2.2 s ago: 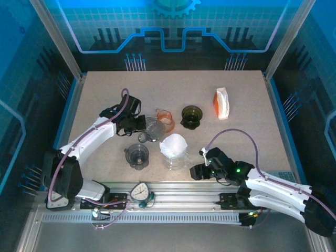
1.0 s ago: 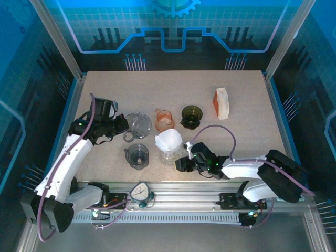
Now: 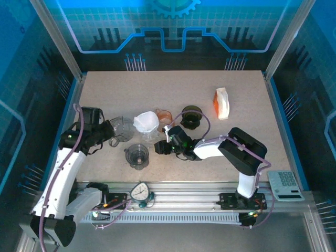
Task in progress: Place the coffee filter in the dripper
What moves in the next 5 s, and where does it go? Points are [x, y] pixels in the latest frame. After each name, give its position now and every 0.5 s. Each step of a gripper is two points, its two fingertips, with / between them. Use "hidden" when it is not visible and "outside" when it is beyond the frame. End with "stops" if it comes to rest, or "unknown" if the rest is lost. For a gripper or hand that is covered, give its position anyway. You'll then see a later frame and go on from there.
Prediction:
gray glass pitcher: [121, 130] [122, 134] [123, 135] [129, 139] [143, 148] [165, 156] [177, 154] stops
clear carafe with white filter top: [148, 129] [146, 128] [141, 122] [138, 119] stops
robot's left gripper: [110, 131]/[111, 130] [111, 134]/[111, 134] [111, 136]/[112, 136] [113, 137]/[114, 137] [122, 143]/[123, 142] [155, 152]/[155, 152] [169, 150]/[170, 150] [167, 147]/[173, 148] [160, 137]/[171, 137] [125, 157]/[136, 153] [126, 161]/[130, 159]
robot's right gripper: [155, 146]/[161, 145] [154, 145]/[159, 144] [147, 139]/[152, 138] [150, 139]/[156, 138] [161, 143]/[168, 142] [194, 142]/[203, 141] [205, 149]/[215, 148] [205, 151]/[216, 150] stops

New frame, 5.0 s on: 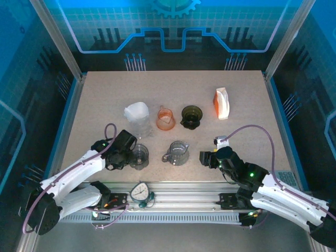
smoky gray dripper: [137, 156] [139, 156] [152, 152] [173, 144] [178, 143] stops
robot's left gripper: [126, 161]/[130, 159] [130, 158]/[130, 158] [142, 145]/[143, 145] [166, 141]/[167, 141] [169, 142]/[170, 142] [164, 142]/[174, 141] [153, 131]/[171, 130] [144, 141]/[160, 141] [142, 142]/[159, 143] stops
robot's right gripper: [202, 152]/[214, 150] [202, 152]/[214, 151] [202, 152]/[214, 150] [204, 152]/[216, 151] [205, 153]/[217, 151] [205, 153]/[217, 152] [204, 143]/[217, 142] [217, 109]/[227, 111] [218, 98]/[224, 99] [217, 98]/[221, 99] [218, 99]/[221, 99]

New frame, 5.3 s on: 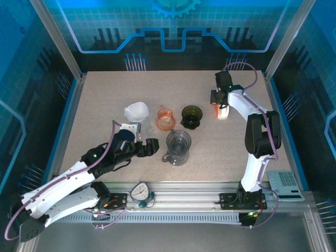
white paper coffee filter: [222, 103] [221, 103] [218, 108] [206, 125] [193, 141] [187, 140] [182, 139] [180, 139] stops
robot's left gripper: [140, 142]/[157, 142] [140, 142]/[157, 142] [140, 143]/[157, 142] [138, 145]/[156, 143] [139, 145]/[157, 144] [141, 145]/[158, 143] [141, 145]/[158, 144] [141, 145]/[158, 144] [142, 146]/[159, 145] [145, 143]/[161, 140] [162, 135]/[172, 134]
robot's right gripper: [218, 99]/[218, 99] [217, 97]/[217, 97] [220, 99]/[220, 99] [208, 125]/[208, 125] [194, 140]/[195, 139] [185, 138]/[186, 137] [179, 140]/[179, 140] [178, 144]/[179, 144] [176, 146]/[179, 143] [178, 144]/[188, 135] [184, 139]/[196, 132]

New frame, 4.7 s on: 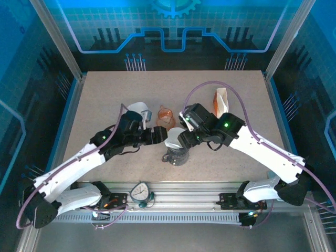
robot's left gripper: [154, 136]/[167, 134] [163, 140]/[171, 139] [166, 142]/[169, 142] [166, 142]/[169, 142] [166, 142]/[169, 143] [166, 142]/[169, 143] [166, 142]/[169, 143] [165, 143]/[170, 143] [164, 142]/[172, 142] [167, 142]/[170, 142] [168, 141]/[169, 141]
robot's right gripper: [183, 140]/[195, 132] [187, 139]/[200, 132] [188, 135]/[200, 129] [187, 134]/[196, 130] [188, 134]/[191, 132] [188, 135]/[188, 134] [182, 137]/[194, 130] [179, 142]/[191, 135] stops

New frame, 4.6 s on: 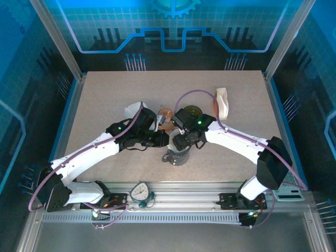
robot's left gripper: [168, 142]/[169, 142] [168, 141]/[169, 141] [167, 142]/[170, 142] [167, 142]/[170, 142] [166, 142]/[170, 142] [164, 141]/[172, 141] [155, 135]/[168, 134] [138, 139]/[154, 137] [134, 141]/[150, 139] [132, 141]/[148, 139] [131, 141]/[147, 138]
robot's right gripper: [179, 144]/[191, 138] [181, 143]/[193, 137] [180, 143]/[192, 137] [180, 143]/[192, 136] [184, 132]/[198, 126] [190, 130]/[204, 125] [197, 125]/[212, 122] [188, 112]/[199, 111] [168, 104]/[176, 100] [164, 109]/[169, 105] [166, 113]/[169, 110]

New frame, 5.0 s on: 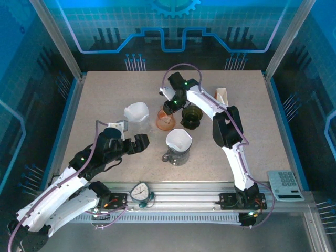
orange glass pitcher: [165, 119] [167, 105] [171, 93] [192, 116] [211, 146] [211, 150] stops
robot's right gripper: [166, 113]/[169, 110] [167, 109]/[168, 109] [180, 86]/[180, 86] [212, 103]/[212, 103] [221, 141]/[222, 141] [220, 146]/[221, 146] [217, 145]/[221, 145] [215, 141]/[226, 140] [200, 158]/[213, 153] [186, 169]/[195, 164] [180, 165]/[187, 161]

